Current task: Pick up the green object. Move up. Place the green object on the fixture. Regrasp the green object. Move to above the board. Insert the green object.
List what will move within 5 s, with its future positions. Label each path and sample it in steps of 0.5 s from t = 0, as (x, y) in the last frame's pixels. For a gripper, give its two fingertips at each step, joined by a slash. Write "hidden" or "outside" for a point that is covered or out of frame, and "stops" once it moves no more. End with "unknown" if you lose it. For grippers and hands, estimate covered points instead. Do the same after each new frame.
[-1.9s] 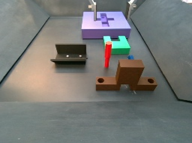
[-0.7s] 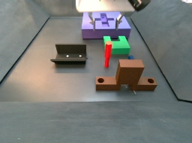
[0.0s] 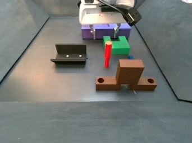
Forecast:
green U-shaped block: (116, 45) (116, 45) (116, 45) (115, 45) (115, 45) (115, 44) (116, 39) (116, 32) (102, 26) (92, 20) (83, 15)
gripper: (94, 38)/(112, 37) (95, 41)/(112, 40) (96, 42)/(113, 41) (101, 42)/(108, 42) (101, 42)/(109, 41) (100, 41)/(108, 40) (99, 37)/(107, 37) (99, 28)/(108, 28) (88, 21)/(97, 22) (79, 12)/(88, 13) (68, 5)/(78, 7)

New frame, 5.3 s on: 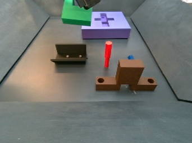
green U-shaped block: (77, 13) (74, 26) (74, 38) (72, 36) (69, 40) (68, 44) (69, 47) stops
gripper: (64, 2)/(73, 4) (61, 18)/(70, 18) (59, 29)/(69, 29) (57, 26)/(67, 26) (53, 29)/(63, 29) (54, 38)/(64, 38) (44, 32)/(66, 33) (37, 18)/(61, 17) (36, 13)/(61, 10) (39, 12)/(64, 6) (41, 8)/(66, 5)

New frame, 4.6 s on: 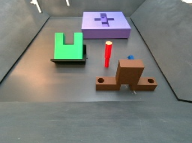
gripper: (40, 12)/(66, 6) (38, 8)/(64, 5) (39, 18)/(62, 17) (38, 27)/(59, 27) (39, 29)/(61, 29) (44, 33)/(66, 33) (46, 40)/(67, 40) (46, 42)/(67, 42) (53, 42)/(62, 42) (54, 42)/(63, 42) (55, 42)/(64, 42)

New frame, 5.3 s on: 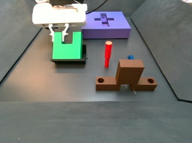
green U-shaped block: (68, 46) (59, 14) hidden hidden hidden hidden hidden (104, 4) (103, 7) (104, 11) (105, 12)
gripper: (54, 42)/(63, 42) (43, 10)/(54, 9) outside outside outside outside outside outside (91, 3)/(98, 3) (91, 5)/(99, 5) (94, 6)/(101, 6)

